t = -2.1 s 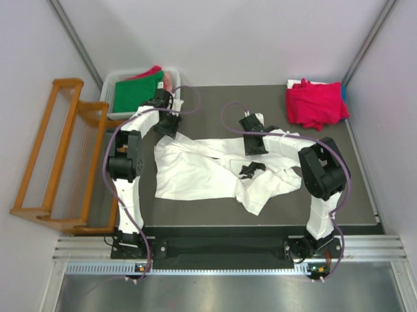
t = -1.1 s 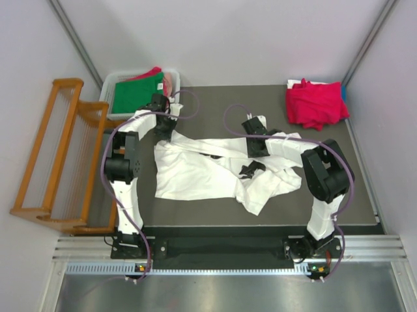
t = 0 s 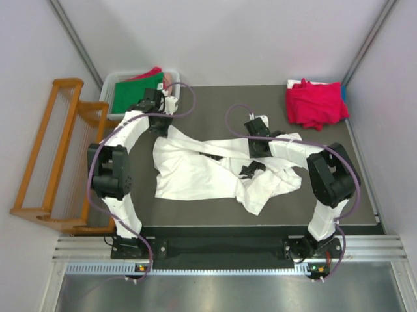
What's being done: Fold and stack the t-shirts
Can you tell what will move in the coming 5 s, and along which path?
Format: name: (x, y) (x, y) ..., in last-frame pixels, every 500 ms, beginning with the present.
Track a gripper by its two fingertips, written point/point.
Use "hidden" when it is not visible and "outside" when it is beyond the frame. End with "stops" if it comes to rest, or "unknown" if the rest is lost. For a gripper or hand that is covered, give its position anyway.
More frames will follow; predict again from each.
robot's left gripper: (166, 136)/(166, 136) (162, 136)/(163, 137) (155, 155)/(165, 164) (158, 157)/(169, 164) (160, 163)/(169, 168) (161, 162)/(169, 167) (172, 155)/(178, 159) (164, 156)/(174, 160) (170, 158)/(175, 161) (169, 158)/(172, 160) (160, 155)/(164, 158)

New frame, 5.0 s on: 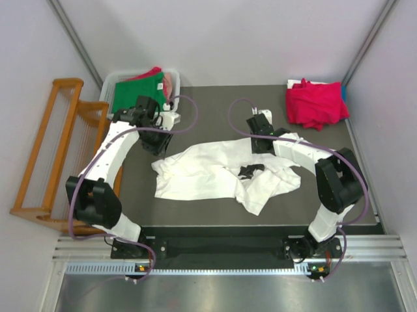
robot's left gripper: (160, 155)/(164, 158) (158, 167)/(167, 173) (166, 171)/(175, 178) (166, 175)/(175, 181) (164, 176)/(173, 182) (156, 163)/(165, 167) (155, 153)/(164, 157) (153, 148)/(162, 152) (149, 165)/(159, 170) (146, 173)/(155, 180) (148, 176)/(157, 182)
robot's right gripper: (257, 149)/(264, 148) (256, 147)/(264, 146) (254, 148)/(262, 148) (254, 156)/(262, 155) (254, 150)/(261, 150) (260, 147)/(267, 148) (261, 137)/(269, 138) (262, 133)/(271, 134) (258, 180)/(267, 179) (249, 198)/(258, 196) (250, 201)/(259, 198)

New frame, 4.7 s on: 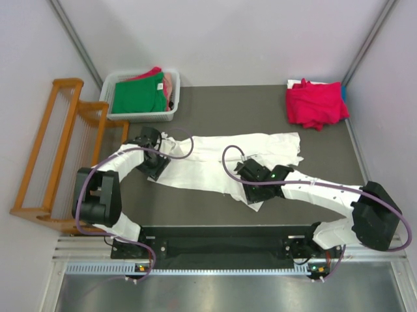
robot's left gripper: (147, 174)/(156, 180) (152, 178)/(156, 181) (153, 179)/(155, 181) (153, 179)/(155, 180) (153, 179)/(155, 180) (153, 179)/(155, 181) (152, 178)/(154, 179) (148, 174)/(151, 176) (146, 187)/(151, 191) (148, 182)/(156, 188) (153, 185)/(153, 185)
robot's right gripper: (249, 200)/(258, 198) (251, 202)/(260, 199) (251, 208)/(262, 204) (251, 213)/(262, 209) (250, 211)/(257, 209) (252, 209)/(255, 208) (255, 206)/(255, 206) (263, 213)/(263, 213) stops

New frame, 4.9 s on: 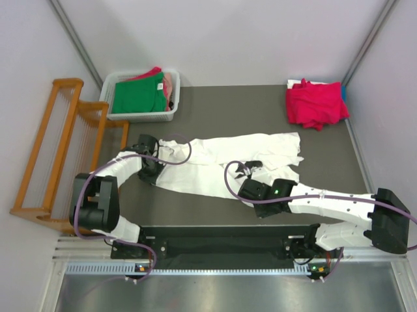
white t-shirt with black print: (230, 168) (230, 168) (230, 168) (233, 163) (234, 159) stops
robot's left gripper: (153, 185)/(153, 185) (151, 183)/(151, 183) (149, 179)/(149, 179) (154, 162)/(154, 162) (158, 152)/(158, 152) (158, 153)/(158, 153) (157, 158)/(158, 158) (151, 158)/(155, 160) (151, 149)/(161, 154) (170, 161)/(179, 169) (159, 167)/(169, 173)
robot's right gripper: (262, 212)/(262, 212) (262, 212)/(262, 212) (259, 215)/(259, 215) (266, 172)/(266, 172) (266, 147)/(266, 147) (268, 140)/(268, 140) (258, 135)/(280, 133) (251, 158)/(273, 154) (252, 183)/(274, 179) (258, 178)/(279, 176) (265, 182)/(279, 181)

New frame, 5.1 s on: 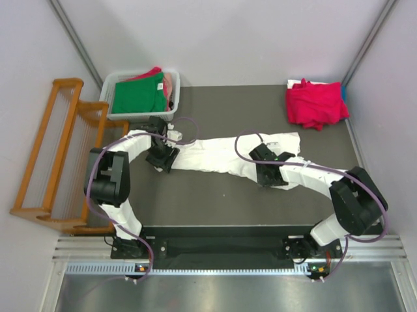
robot's left gripper: (158, 167)/(169, 173) (157, 158)/(167, 165) (155, 159)/(166, 165) (135, 158)/(147, 161) (127, 156)/(140, 157) (127, 155)/(140, 156) (150, 144)/(162, 148) (161, 153)/(172, 159) (161, 154)/(170, 159) (158, 150)/(168, 156) (164, 154)/(164, 154)
robot's right gripper: (265, 184)/(279, 183) (273, 176)/(288, 178) (270, 173)/(292, 175) (273, 162)/(295, 165) (273, 163)/(296, 166) (280, 160)/(303, 164) (276, 161)/(299, 164) (255, 164)/(277, 163) (255, 153)/(274, 153) (257, 157)/(272, 157) (267, 160)/(267, 160)

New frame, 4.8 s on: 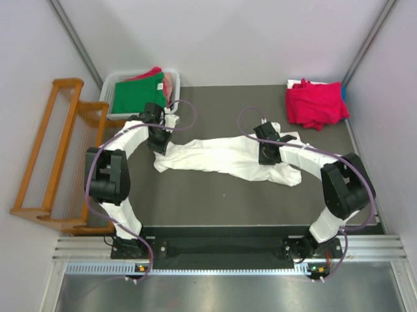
white t-shirt with black print: (233, 157) (235, 160) (247, 186) stops
robot's left gripper: (164, 154)/(164, 154) (158, 144)/(158, 144) (156, 143)/(156, 143) (156, 144)/(156, 144) (157, 153)/(157, 153) (157, 154)/(158, 154) (159, 156)/(160, 156) (176, 155)/(180, 158) (176, 148)/(183, 153) (176, 151)/(183, 155) (179, 153)/(179, 153)
robot's right gripper: (266, 162)/(266, 162) (262, 174)/(262, 174) (256, 210)/(275, 206) (257, 197)/(272, 194) (266, 201)/(280, 198) (269, 197)/(280, 196) (275, 194)/(275, 194) (274, 189)/(274, 189) stops

